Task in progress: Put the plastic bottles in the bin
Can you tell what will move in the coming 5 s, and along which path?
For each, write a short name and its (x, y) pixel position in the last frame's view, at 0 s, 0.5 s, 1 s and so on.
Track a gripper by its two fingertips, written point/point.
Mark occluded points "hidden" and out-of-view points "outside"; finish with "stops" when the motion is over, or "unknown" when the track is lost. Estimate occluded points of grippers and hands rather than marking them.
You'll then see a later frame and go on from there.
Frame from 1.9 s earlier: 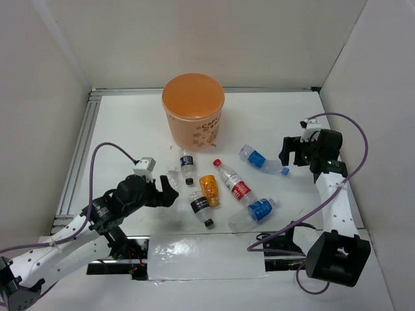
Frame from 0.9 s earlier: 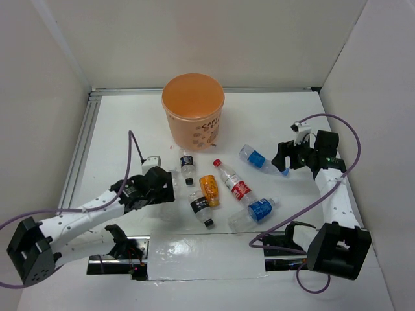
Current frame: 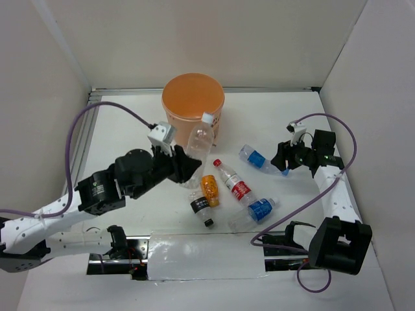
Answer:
clear unlabelled bottle with white cap: (198, 151) (196, 83) hidden (200, 116) (196, 119) stops
blue-label bottle with blue cap: (263, 161) (263, 161) (263, 161) (264, 158) (270, 146) (267, 100) (213, 86) (191, 111) (191, 116) hidden hidden
robot's left gripper: (193, 158)/(203, 162) (192, 90)/(202, 89) (189, 89)/(210, 87) (174, 161)/(195, 163) (173, 200)/(194, 199) (180, 203)/(200, 201) (179, 205)/(199, 203) (178, 206)/(198, 203) (177, 195)/(198, 191) (174, 171)/(195, 167) (180, 173)/(200, 170)
robot's right gripper: (271, 162)/(282, 157) (270, 162)/(282, 156) (258, 165)/(272, 155) (249, 168)/(261, 157) (258, 153)/(263, 147) (257, 103)/(263, 93) (194, 87)/(197, 78) (181, 96)/(187, 77) (236, 62)/(248, 50) (258, 149)/(272, 138) (258, 162)/(272, 151)

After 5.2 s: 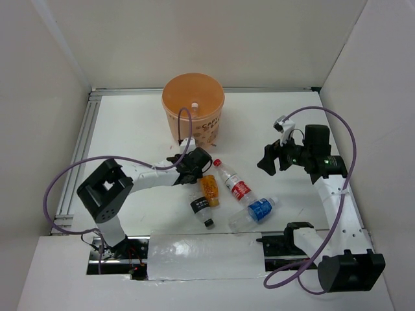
small dark-label bottle with black cap: hidden (200, 168) (194, 90) (196, 109) (202, 111) (202, 111) (202, 111) (202, 111) hidden hidden hidden
stout black-label bottle with black cap: (201, 208) (202, 212) (200, 213) (199, 214) (198, 215) (196, 216) hidden (197, 222) (198, 224) hidden (220, 157)
red-label bottle with red cap: (235, 184) (235, 184) (235, 184) (235, 184) (235, 184) (235, 177) (234, 118) (211, 76) (191, 107) (194, 111) (194, 111)
large blue-label bottle with white cap: (253, 214) (253, 214) (253, 214) (253, 214) (253, 214) (253, 214) (249, 209) (245, 203) (242, 200) (244, 201) (245, 203)
robot's left gripper: (186, 173)/(197, 171) (195, 181)/(208, 182) (197, 109)/(212, 108) (184, 89)/(205, 84) (191, 123)/(216, 125) (180, 202)/(201, 211) (193, 205)/(210, 221) (196, 206)/(210, 224) (194, 210)/(208, 228) (200, 220)/(209, 233) (213, 154)/(228, 164)
robot's right gripper: (258, 164)/(272, 153) (256, 171)/(267, 160) (252, 172)/(261, 161) (245, 176)/(255, 165) (234, 184)/(244, 172) (230, 186)/(235, 181) (235, 122)/(242, 112) (196, 79)/(202, 68) (189, 89)/(201, 72) (253, 125)/(263, 108) (260, 179)/(265, 168)

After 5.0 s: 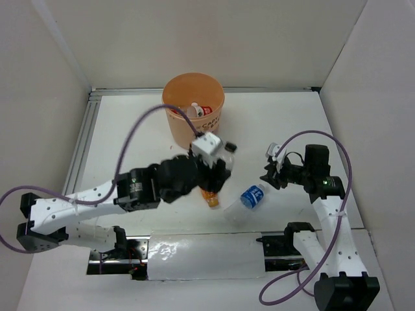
stout black-label bottle with black cap: (222, 162) (196, 94) (195, 97) (195, 98) (195, 98) (195, 98) (196, 99) (197, 99) (197, 99) (197, 99) hidden
large blue-label bottle with white cap: (245, 203) (244, 204) (246, 205) (244, 186) (239, 159) (212, 108) (192, 93) (196, 110) stops
small orange bottle: (209, 190) (209, 190) (209, 190) (209, 190) (209, 190) (209, 190) (209, 190) hidden (209, 183) (223, 158) (203, 89)
robot's left gripper: (215, 162)/(231, 173) (190, 86)/(206, 83) (186, 98)/(209, 96) (180, 195)/(201, 198) (185, 202)/(206, 203) (195, 203)/(216, 203) (195, 205)/(216, 203) (205, 194)/(226, 190) (203, 195)/(215, 194) (217, 170)/(231, 170) (197, 101)/(210, 97)
robot's right gripper: (260, 177)/(264, 168) (258, 191)/(263, 168) (257, 200)/(251, 177) (256, 219)/(243, 204) (243, 179)/(240, 164) (208, 92)/(214, 76) (180, 91)/(189, 71) (257, 106)/(273, 87) (264, 161)/(276, 146) (269, 165)/(269, 165) (267, 168)/(271, 162)

